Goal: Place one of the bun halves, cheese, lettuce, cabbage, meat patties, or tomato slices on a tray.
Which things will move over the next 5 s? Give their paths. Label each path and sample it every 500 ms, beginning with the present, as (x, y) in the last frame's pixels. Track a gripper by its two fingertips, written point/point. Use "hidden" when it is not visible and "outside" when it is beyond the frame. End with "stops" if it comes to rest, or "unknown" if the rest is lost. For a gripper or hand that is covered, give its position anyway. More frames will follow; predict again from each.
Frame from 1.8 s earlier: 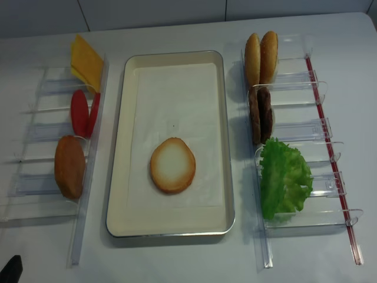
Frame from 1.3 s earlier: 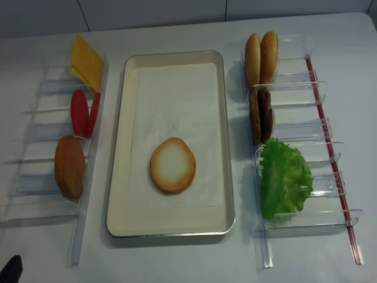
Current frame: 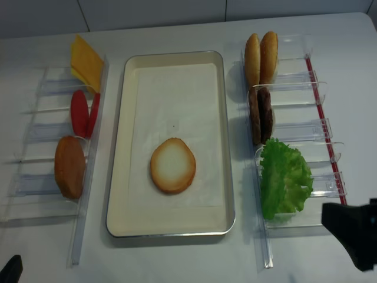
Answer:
green lettuce leaf: (273, 179) (273, 179) (273, 179) (273, 179) (273, 179) (270, 175) (236, 168) (167, 170) (154, 169) (162, 167) (167, 163)
right gripper: (322, 219)/(326, 205) (300, 203)/(309, 196) (278, 186)/(292, 187) (266, 180)/(282, 183) (261, 181)/(276, 183) (260, 177)/(271, 178) (235, 171)/(240, 173) (167, 170)/(170, 173) (153, 165)/(157, 169) (165, 164)/(170, 167) (172, 159)/(177, 162)

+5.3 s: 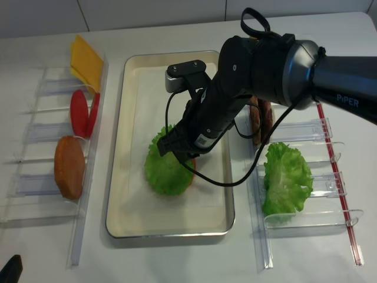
right gripper: (174, 157)/(178, 160) (172, 165)/(185, 163) (186, 143)/(199, 151) (192, 140)/(205, 148) (214, 137)/(227, 136) outside outside outside outside outside outside

